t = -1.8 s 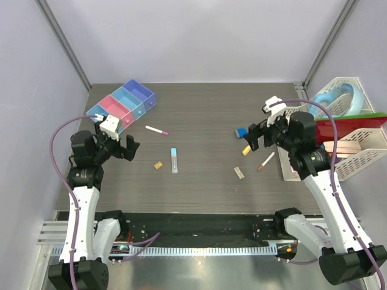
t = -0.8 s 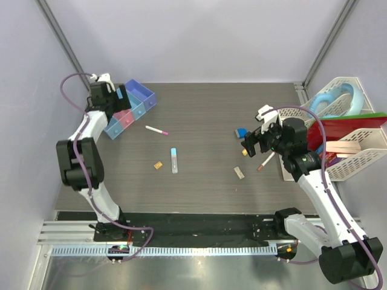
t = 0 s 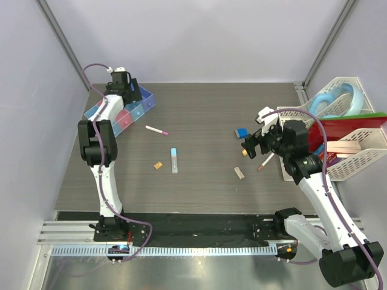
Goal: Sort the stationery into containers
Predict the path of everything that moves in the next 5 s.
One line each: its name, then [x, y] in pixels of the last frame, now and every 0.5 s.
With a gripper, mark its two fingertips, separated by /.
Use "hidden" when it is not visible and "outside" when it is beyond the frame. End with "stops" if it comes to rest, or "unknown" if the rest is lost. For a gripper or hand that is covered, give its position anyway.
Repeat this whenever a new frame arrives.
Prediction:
four-compartment blue and pink organizer: [119, 109] [132, 108] [144, 108] [171, 109] [181, 109] [182, 109] [182, 109] [183, 110] [192, 111] [203, 111] [207, 111]
white marker with pink cap: [157, 130] [157, 130] [157, 130] [165, 132] stops
robot's left gripper: [120, 103]/[137, 98] [130, 98]/[145, 96] [151, 102]/[160, 103] [187, 104]/[196, 108] [195, 101]/[208, 107] [150, 71]/[167, 75] [138, 90]/[152, 96] [139, 92]/[153, 97] [148, 96]/[161, 102] [158, 105]/[170, 111] [152, 99]/[167, 108]
robot's right gripper: [243, 143]/[260, 130] [242, 144]/[259, 130] [242, 144]/[259, 130] [242, 144]/[259, 130] [241, 144]/[258, 131] [228, 127]/[245, 117] [213, 103]/[230, 97] [210, 109]/[227, 104] [215, 109]/[232, 104] [227, 102]/[244, 98] [228, 103]/[246, 98]

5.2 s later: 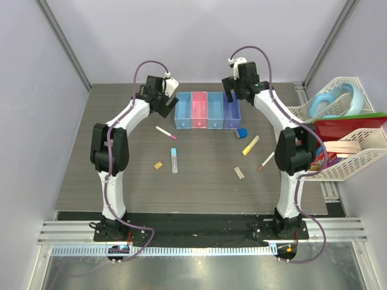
white marker with pink cap: [166, 132] [166, 132] [166, 132] [166, 134] [167, 127] [173, 98] [185, 102] [182, 99] [183, 106] [184, 111] [184, 111]
white marker with orange cap: [266, 161] [266, 161] [266, 161] [266, 161] [266, 161] [266, 161] hidden hidden hidden [257, 158] [233, 133]
robot's left gripper: [151, 100]/[166, 111] [162, 110]/[166, 127] [163, 124]/[162, 139] [163, 133]/[163, 133] [163, 134]/[163, 134] [172, 98]/[172, 98] [183, 106]/[184, 106] [180, 104]/[180, 104] [181, 106]/[183, 106] [179, 105]/[188, 108] [165, 92]/[182, 102]
robot's right gripper: [231, 97]/[250, 90] [244, 121]/[263, 112] [251, 122]/[272, 112] [253, 133]/[271, 120] [263, 158]/[270, 139] [269, 166]/[269, 146] [264, 168]/[262, 153] [263, 166]/[262, 162] [262, 163]/[262, 163] [258, 162]/[258, 162] [244, 115]/[244, 115]

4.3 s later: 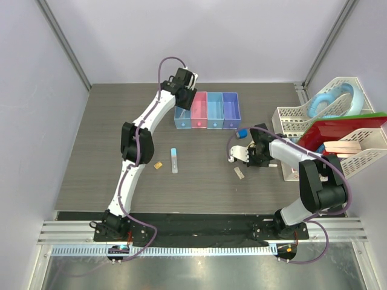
white marker with orange cap: [265, 166] [241, 141] [217, 116] [193, 92] [189, 97] [187, 106] [186, 112] stops
highlighter with light blue cap: [174, 161] [174, 161] [174, 161] [174, 161] [174, 161] [174, 161] [176, 151] [180, 128] [184, 105] [189, 102] [193, 105]
robot's left gripper: [179, 105]/[188, 108] [173, 94]/[187, 100] [154, 113]/[168, 128] [158, 130]/[169, 146] [170, 140]/[180, 156] [169, 151]/[180, 165] [173, 157]/[177, 161] [175, 159]/[176, 160] [186, 106]/[188, 108] [196, 107]/[198, 107] [200, 97]/[202, 97]
robot's right gripper: [259, 164]/[259, 164] [252, 137]/[252, 137] [218, 91]/[218, 91] [191, 86]/[191, 86] [184, 95]/[184, 95] [185, 103]/[186, 103] [184, 106]/[189, 102] [209, 96]/[218, 88] [247, 141]/[249, 126] [257, 153]/[253, 138] [255, 155]/[250, 141]

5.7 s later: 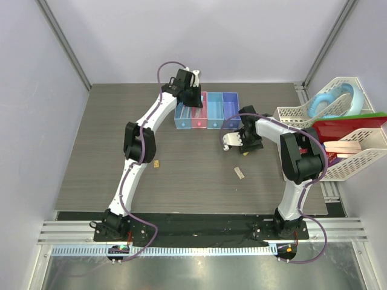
yellow highlighter: [250, 146] hidden [242, 147] [223, 114] [202, 99] [194, 101] [196, 104] [195, 103] [193, 109] stops
robot's left gripper: [199, 106]/[202, 106] [195, 103]/[206, 104] [185, 99]/[198, 102] [167, 115]/[180, 128] [153, 131]/[164, 145] [153, 144]/[162, 156] [154, 153]/[159, 160] [155, 160]/[158, 164] [157, 164]/[157, 164] [154, 162]/[159, 168] [152, 163]/[156, 168]
robot's right gripper: [256, 148]/[253, 138] [256, 147]/[254, 144] [247, 150]/[247, 147] [223, 118]/[224, 115] [198, 101]/[199, 100] [193, 107]/[194, 106] [195, 110]/[196, 109] [195, 109]/[196, 108] [197, 108]/[202, 104] [211, 102]/[217, 95] [220, 120]/[227, 113]

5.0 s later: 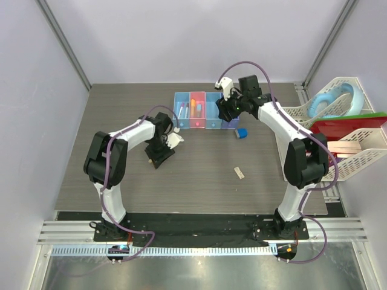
small tan eraser: [152, 161] [149, 164] [149, 164] [149, 166] [150, 165] [156, 158] hidden hidden hidden [212, 108] [212, 109]
long off-white eraser: [239, 173] [239, 173] [239, 173] hidden hidden [240, 172] [228, 131] [224, 109] [221, 106] [216, 106] [214, 107]
robot's left gripper: [153, 162]/[157, 168] [153, 165]/[153, 165] [151, 163]/[155, 168] [151, 167]/[152, 168] [152, 167]/[153, 168] [156, 163]/[157, 164] [193, 103]/[195, 104] [207, 98]/[208, 98] [212, 94]/[214, 95] [208, 97]/[213, 99] [201, 95]/[212, 98]
robot's right gripper: [219, 117]/[225, 110] [233, 150]/[237, 144] [236, 168]/[240, 161] [238, 179]/[242, 172] [235, 177]/[240, 171] [238, 171]/[238, 170] [223, 127]/[225, 126] [222, 107]/[223, 107] [220, 103]/[221, 102] [212, 104]/[214, 103] [212, 104]/[214, 103]

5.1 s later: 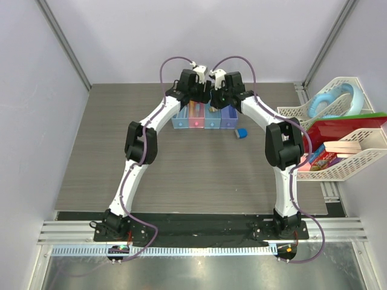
long off-white eraser: [214, 107] [214, 114] [213, 114] stops
blue pencil sharpener: [241, 133] [241, 134] [241, 134] [241, 134] [241, 134] [241, 133] [241, 133] [240, 134] [242, 141] [243, 146] [244, 150]
robot's left gripper: [200, 95]/[211, 98] [197, 90]/[209, 93] [176, 80]/[195, 84] [151, 89]/[171, 94] [150, 108]/[168, 116] [146, 112]/[164, 122] [145, 116]/[163, 126] [144, 120]/[162, 130] [146, 121]/[163, 132] [150, 124]/[166, 135] [149, 123]/[165, 135]
robot's right gripper: [211, 105]/[213, 104] [213, 111]/[214, 110] [211, 112]/[212, 111] [210, 114]/[217, 109] [247, 113]/[259, 107] [243, 136]/[252, 135] [237, 128]/[247, 129] [236, 130]/[245, 131] [238, 135]/[245, 135] [241, 144]/[250, 143] [254, 143]/[261, 140]

